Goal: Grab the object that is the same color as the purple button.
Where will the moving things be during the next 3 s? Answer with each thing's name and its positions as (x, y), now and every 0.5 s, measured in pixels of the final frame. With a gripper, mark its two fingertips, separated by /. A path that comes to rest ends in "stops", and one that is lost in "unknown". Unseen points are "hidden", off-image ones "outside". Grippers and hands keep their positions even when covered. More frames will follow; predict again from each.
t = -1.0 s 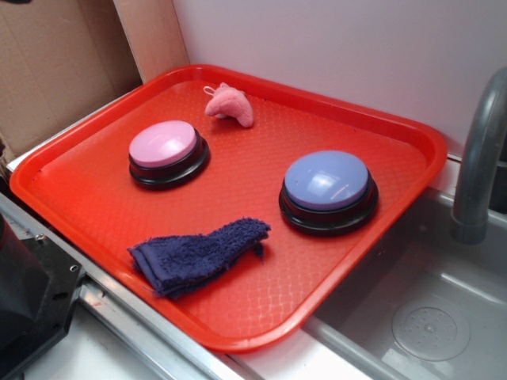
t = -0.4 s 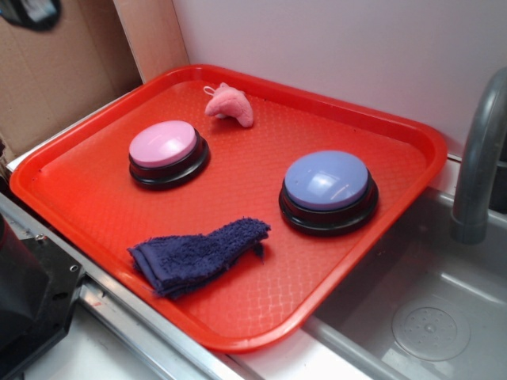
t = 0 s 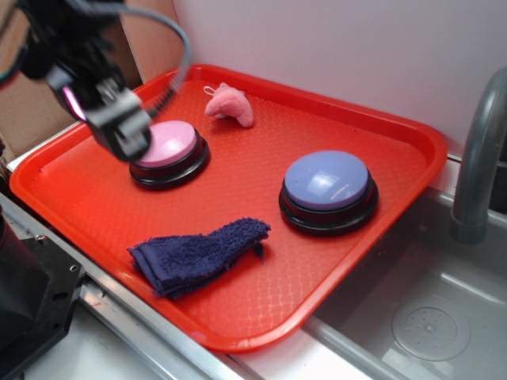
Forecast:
dark purple folded cloth: (195, 257) (195, 257) (195, 257) (195, 257) (195, 256) (202, 225) (208, 129)
robot's right gripper: (87, 98)/(124, 123) (162, 191)/(204, 227) (185, 242)/(225, 282) (191, 259)/(230, 299) (197, 253)/(221, 272) (204, 230)/(221, 241) (205, 104)/(222, 107)

